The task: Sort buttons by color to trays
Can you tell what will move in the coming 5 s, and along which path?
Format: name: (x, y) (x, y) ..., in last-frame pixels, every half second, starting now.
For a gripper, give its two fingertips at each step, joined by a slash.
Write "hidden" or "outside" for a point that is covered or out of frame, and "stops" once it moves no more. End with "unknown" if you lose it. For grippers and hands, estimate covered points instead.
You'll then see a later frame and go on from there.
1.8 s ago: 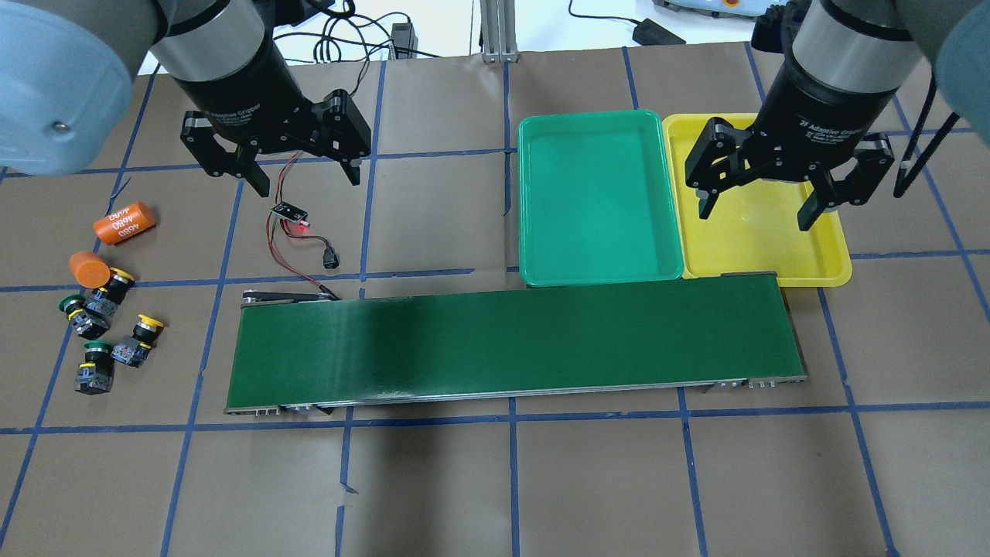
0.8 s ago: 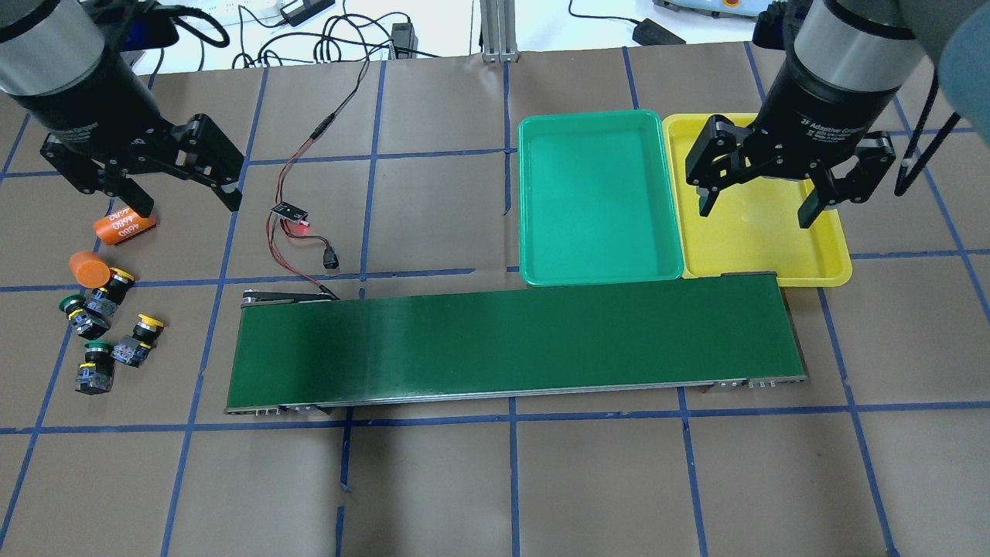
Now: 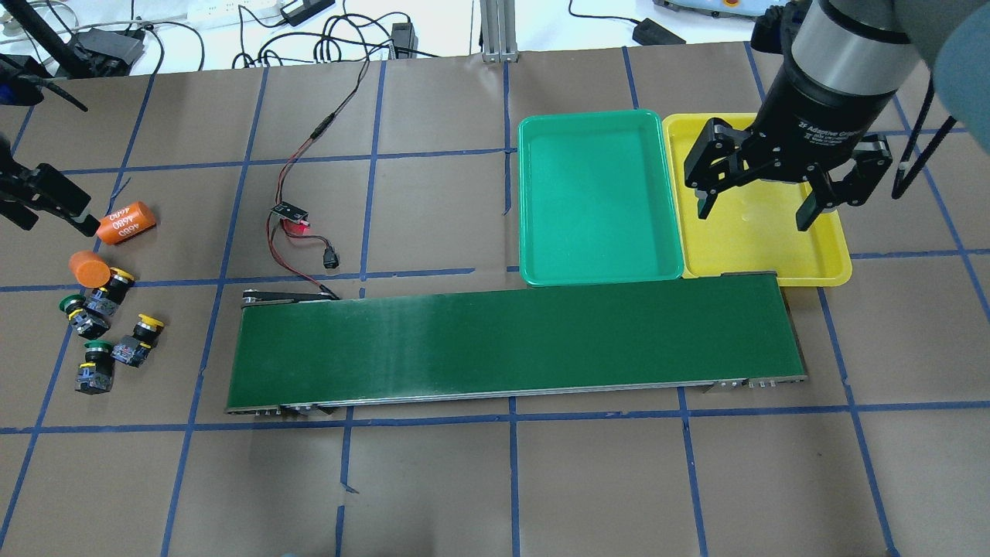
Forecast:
orange cylinder marked 4680: (124, 223) (124, 223) (124, 223) (124, 223) (124, 223) (125, 224) (130, 224) (150, 235) (206, 274) (260, 313) (279, 342)
robot's left gripper: (35, 224)/(90, 232) (30, 219)/(66, 244) (51, 232)/(79, 255) (98, 190)/(124, 216) (118, 191)/(139, 221) (128, 205)/(145, 232) (137, 214)/(144, 232) (180, 223)/(176, 244) (229, 280)/(224, 306) (282, 301)/(277, 330) (294, 338)/(289, 368)

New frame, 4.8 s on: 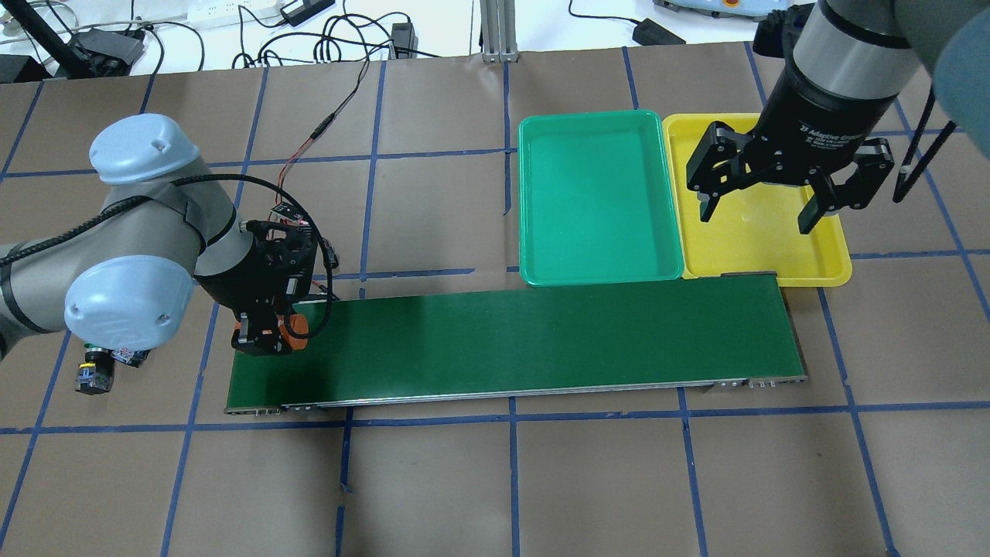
orange cylinder marked 4680: (272, 334) (287, 351) (299, 355) (311, 353) (324, 353) (338, 353) (352, 351) (361, 351) (376, 350) (392, 350) (406, 348)
yellow push button: (138, 340) hidden hidden (138, 340) (138, 340) (138, 340) (138, 340) (150, 339) (199, 333) (248, 328) (282, 346)
robot's left gripper: (291, 319)/(286, 349) (295, 342)/(290, 373) (264, 306)/(260, 362) (165, 295)/(179, 344) (114, 311)/(142, 349) (115, 325)/(147, 356) (123, 338)/(150, 364) (121, 346)/(135, 360) (152, 326)/(162, 344) (237, 331)/(238, 356) (264, 343)/(260, 370)

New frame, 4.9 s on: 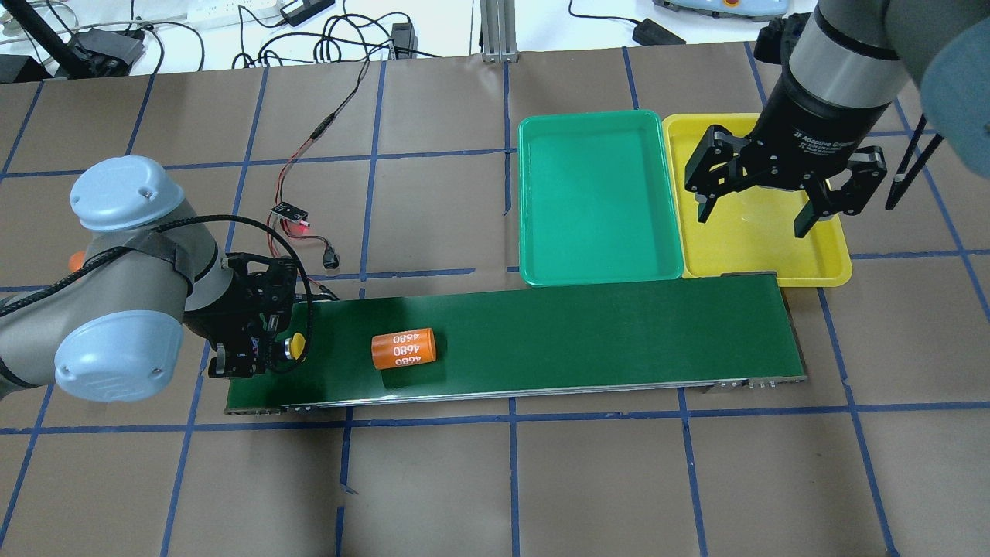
orange cylinder marked 4680: (404, 348) (417, 347) (431, 345) (445, 345) (457, 343) (472, 342) (485, 342) (496, 342) (510, 341) (524, 340) (536, 339)
plain orange cylinder: (90, 269) hidden (90, 269) (90, 269) (90, 269) (90, 269) (90, 269) (90, 269) (92, 264) (119, 267) (166, 278)
yellow push button: (278, 348) (299, 337) (312, 336) (326, 335) (338, 334) (351, 334) (366, 333) (376, 333) (389, 332) (402, 331) (414, 330)
robot's left gripper: (264, 344)/(260, 370) (250, 314)/(243, 372) (189, 280)/(185, 336) (145, 233)/(133, 286) (103, 205)/(79, 255) (91, 208)/(62, 254) (96, 229)/(66, 273) (111, 244)/(80, 286) (108, 252)/(85, 285) (111, 258)/(96, 281) (157, 258)/(143, 282)
robot's right gripper: (704, 216)/(793, 230) (705, 216)/(793, 231) (704, 218)/(792, 233) (701, 209)/(789, 224) (696, 219)/(780, 234) (695, 218)/(779, 233) (694, 226)/(777, 240) (692, 214)/(773, 228) (692, 204)/(771, 218) (700, 190)/(778, 205) (723, 175)/(800, 207)

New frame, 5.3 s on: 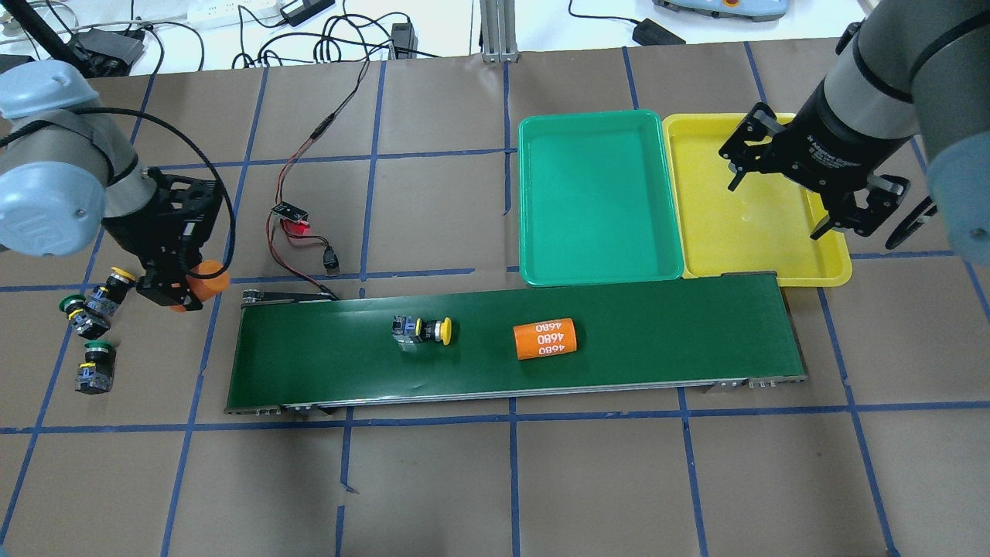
orange cylinder marked 4680: (544, 339) (559, 337) (570, 337) (583, 336) (595, 336) (607, 334) (618, 333) (630, 333) (643, 333) (658, 331) (671, 331)
plain orange cylinder: (196, 285) (282, 322) (303, 350) (320, 347) (331, 341) (344, 345) (355, 345) (367, 345) (379, 344) (393, 343) (405, 342)
yellow push button: (422, 330) (435, 329) (447, 328) (459, 328) (471, 327) (483, 326) (495, 326) (506, 325) (518, 325) (532, 323) (546, 323)
green push button: (94, 368) (94, 368) (94, 368) (94, 368) (94, 368) (94, 368) (94, 368) (94, 368) (97, 364) (148, 336) (242, 329)
robot's left gripper: (206, 282)/(198, 308) (287, 316)/(285, 343) (300, 348)/(298, 377) (270, 314)/(273, 366) (154, 311)/(173, 353) (87, 332)/(118, 365) (69, 359)/(111, 378) (80, 375)/(109, 385) (97, 369)/(111, 377) (144, 341)/(153, 354) (235, 330)/(234, 349)
robot's right gripper: (738, 184)/(813, 229) (747, 210)/(819, 265) (744, 220)/(815, 277) (737, 251)/(808, 309) (745, 261)/(816, 324) (746, 270)/(813, 340) (715, 282)/(768, 358) (700, 274)/(746, 349) (649, 284)/(691, 351) (607, 265)/(641, 328) (598, 254)/(630, 314)

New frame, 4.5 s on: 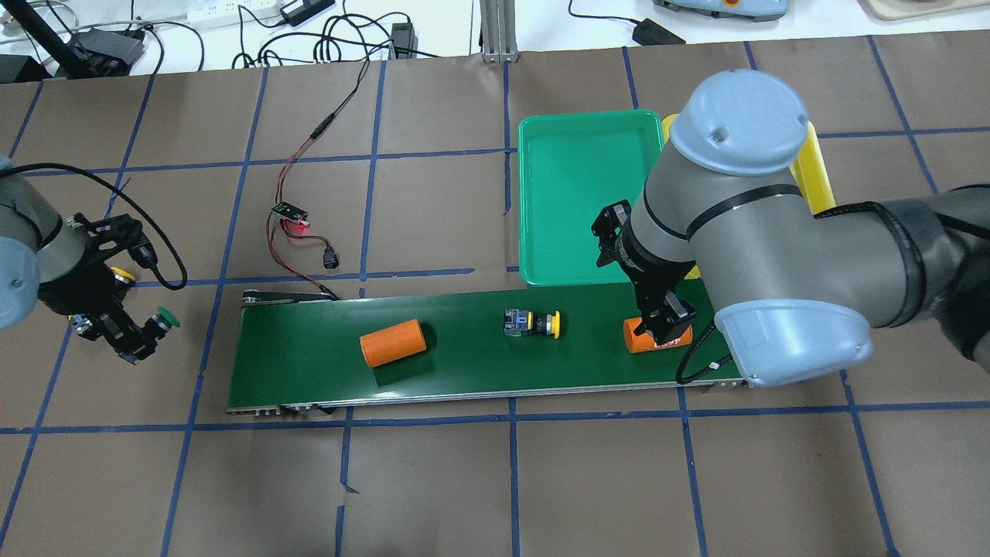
orange cylinder marked 4680: (657, 331) (671, 331) (685, 330) (698, 330) hidden hidden (744, 328) (757, 327) (771, 326) (784, 324) (801, 329)
plain orange cylinder: (393, 344) (405, 342) (419, 341) (432, 340) (446, 340) (459, 339) (473, 339) (486, 336) (499, 333) (511, 330) (524, 329)
yellow push button: (532, 323) (546, 323) (559, 322) (571, 320) (584, 320) (597, 320) (611, 319) (629, 317) (645, 307) (677, 253) (715, 193)
green push button: (147, 336) (241, 329) (272, 335) (295, 343) (309, 343) (321, 342) (335, 342) (348, 341) (362, 340) (375, 338) (386, 337)
yellow push button: (110, 291) hidden hidden hidden hidden (110, 291) (111, 291) (121, 288) (162, 289) (235, 310) (287, 340)
robot's left gripper: (143, 341)/(152, 355) (234, 330)/(233, 349) (267, 328)/(263, 354) (206, 288)/(206, 340) (123, 243)/(143, 288) (93, 261)/(121, 294) (97, 282)/(123, 308) (108, 295)/(118, 305) (153, 289)/(159, 302) (242, 319)/(243, 337) (271, 329)/(269, 352)
robot's right gripper: (607, 266)/(641, 328) (599, 254)/(630, 314) (598, 253)/(630, 312) (596, 274)/(627, 332) (597, 295)/(628, 351) (598, 305)/(629, 358) (594, 294)/(623, 346) (600, 309)/(628, 353) (614, 318)/(628, 336) (646, 259)/(662, 275) (692, 190)/(709, 203)

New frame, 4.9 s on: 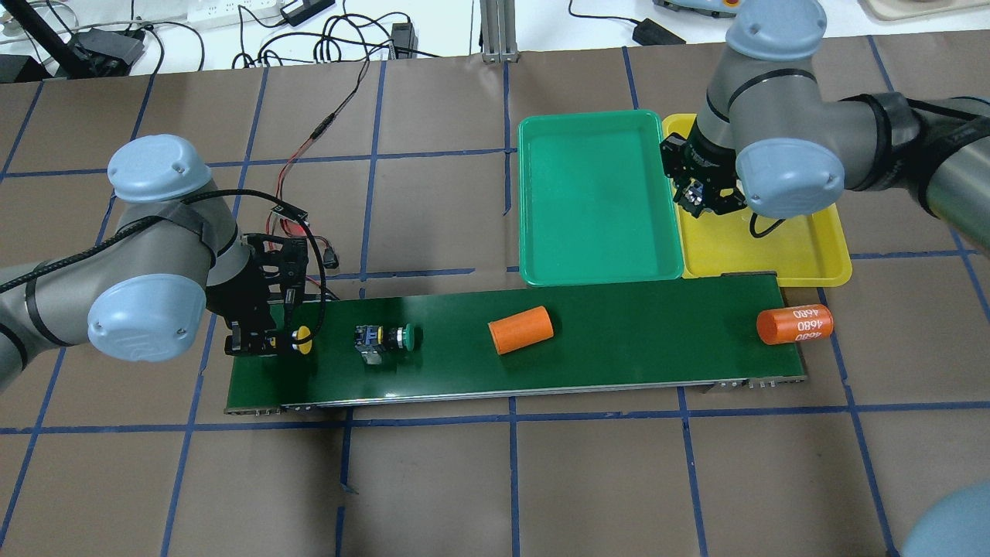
orange cylinder marked 4680: (795, 323) (827, 354) (858, 385) (867, 395) stops
plain orange cylinder: (521, 330) (534, 329) (548, 328) (560, 328) (572, 327) (584, 326) (596, 325) (608, 324) (620, 323) (631, 322) (644, 322)
yellow push button: (713, 192) (723, 201) (734, 211) (736, 213) (736, 213) (736, 213) (736, 213) hidden hidden (736, 213) (736, 213)
green push button: (384, 337) (397, 337) (410, 336) (422, 335) (434, 335) (446, 334) (457, 334) (470, 333) (482, 332) (492, 331) (504, 331)
yellow push button: (285, 340) (297, 340) (309, 340) (321, 340) (333, 339) (344, 339) (356, 339) (368, 338) (380, 337) (391, 336) (402, 336)
green push button: hidden hidden (84, 317) (84, 317) (84, 317) (84, 317) (85, 316) (118, 296) (192, 302) (261, 320) (287, 333)
robot's left gripper: (270, 330)/(268, 352) (240, 297)/(239, 349) (170, 288)/(159, 340) (137, 293)/(106, 342) (112, 299)/(76, 344) (102, 300)/(68, 339) (93, 309)/(80, 327) (116, 293)/(107, 311) (185, 285)/(181, 304) (269, 322)/(269, 341) (280, 311)/(287, 359)
robot's right gripper: (684, 197)/(701, 211) (726, 189)/(743, 200) (722, 190)/(758, 215) (734, 185)/(788, 224) (758, 185)/(821, 234) (757, 198)/(823, 248) (746, 228)/(811, 277) (690, 217)/(749, 265) (639, 226)/(692, 276) (612, 249)/(659, 302) (565, 274)/(604, 326)

